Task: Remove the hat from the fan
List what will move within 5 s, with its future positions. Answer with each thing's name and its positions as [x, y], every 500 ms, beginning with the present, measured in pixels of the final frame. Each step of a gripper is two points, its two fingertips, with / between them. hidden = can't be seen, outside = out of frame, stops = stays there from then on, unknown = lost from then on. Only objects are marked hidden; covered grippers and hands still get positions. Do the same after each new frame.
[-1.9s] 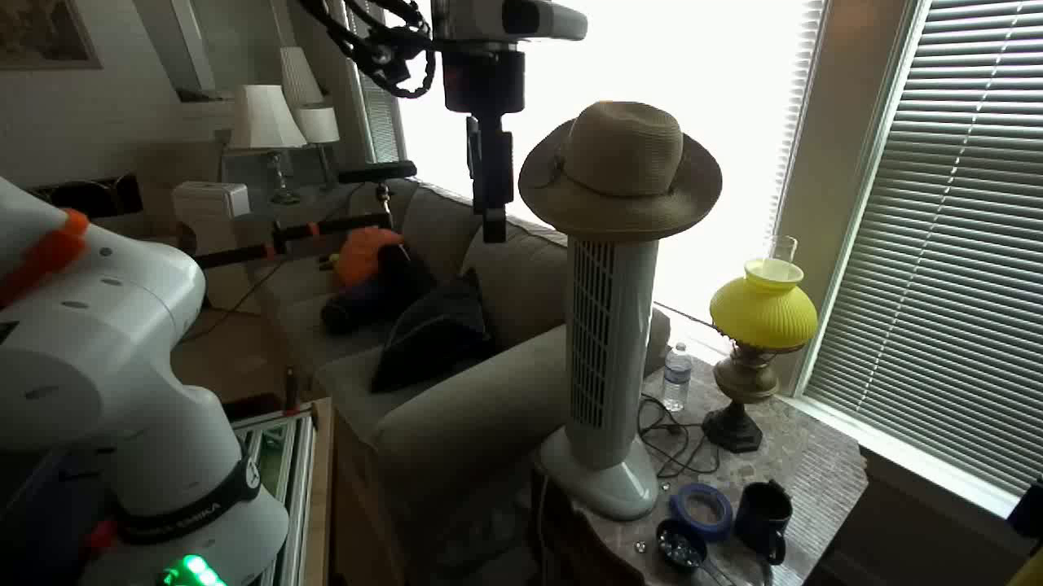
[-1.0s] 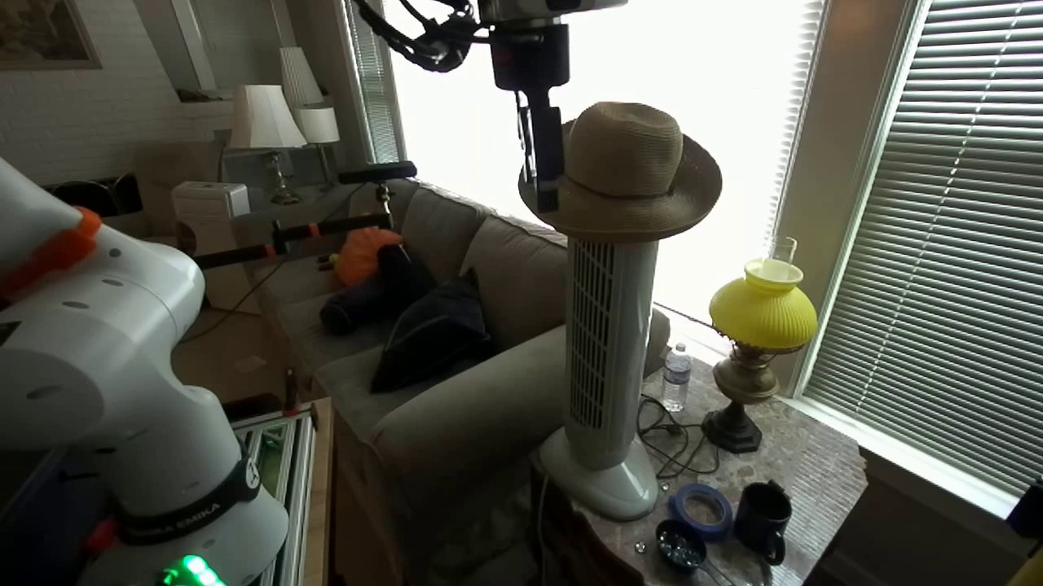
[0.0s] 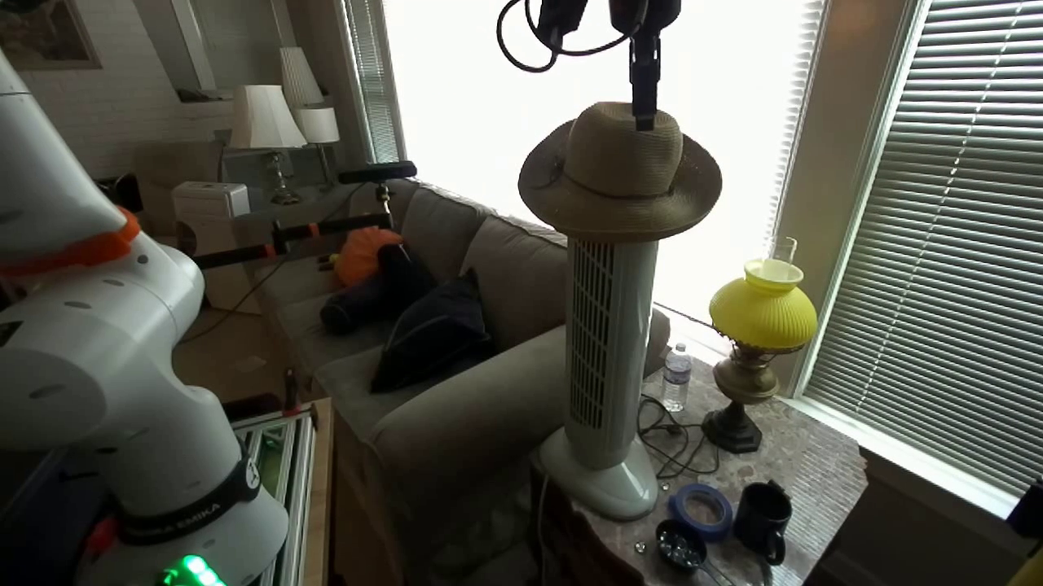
tan brimmed hat: [621, 173] [621, 173] [621, 173] [620, 170] [631, 137] [649, 88] [667, 39] [753, 39] [865, 56] [904, 83] [932, 111]
gripper: [646, 130]/[646, 85] [645, 138]/[646, 92] [646, 143]/[647, 102] [642, 144]/[643, 128] [643, 139]/[643, 136] [639, 107]/[639, 104] outside outside outside [916, 10]/[916, 6] [966, 26]/[966, 21]

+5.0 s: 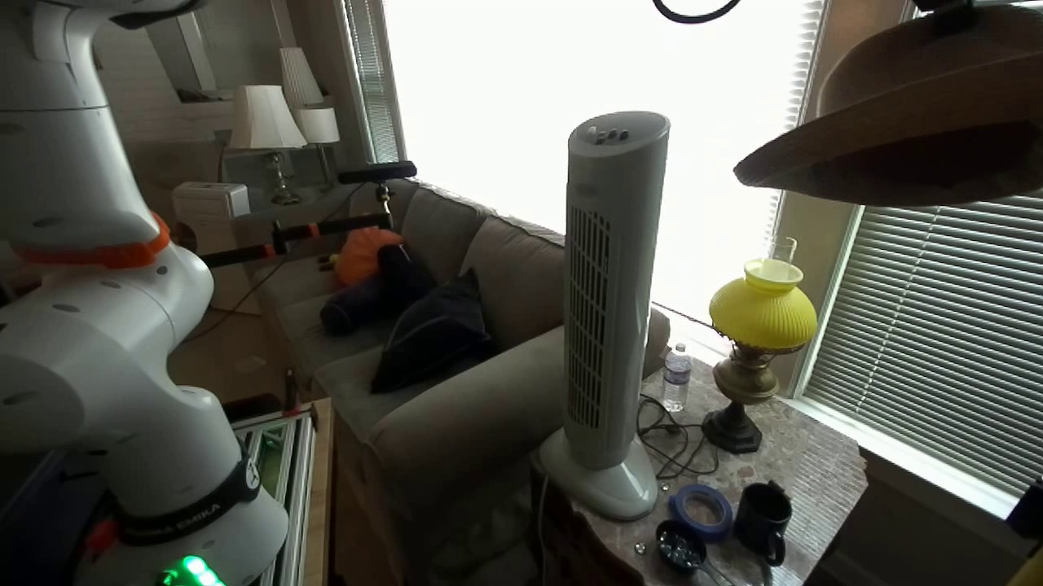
tan brimmed hat: [932, 111] [1020, 227] [1020, 342] [1011, 391] [1013, 400] [1004, 431] [1023, 485] [1014, 534] stops
gripper: [966, 26]/[966, 21] outside outside outside outside outside outside outside outside outside outside

